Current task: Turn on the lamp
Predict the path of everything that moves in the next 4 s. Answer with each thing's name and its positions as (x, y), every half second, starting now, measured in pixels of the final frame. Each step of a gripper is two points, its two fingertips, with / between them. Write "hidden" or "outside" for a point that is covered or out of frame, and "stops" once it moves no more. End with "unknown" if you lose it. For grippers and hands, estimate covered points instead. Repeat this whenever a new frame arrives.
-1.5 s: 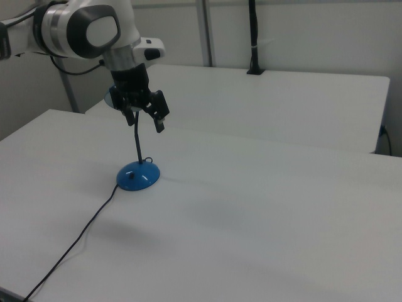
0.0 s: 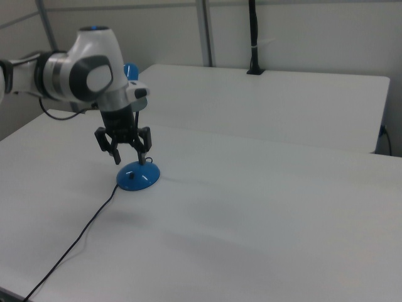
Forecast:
gripper: (144, 162)/(120, 162) (128, 169)/(128, 169) (131, 172)/(131, 172) (134, 172)/(133, 172) (134, 173)/(134, 173) (124, 187)/(124, 187) (129, 172)/(113, 170) (154, 138)/(127, 133) (167, 132)/(140, 123)

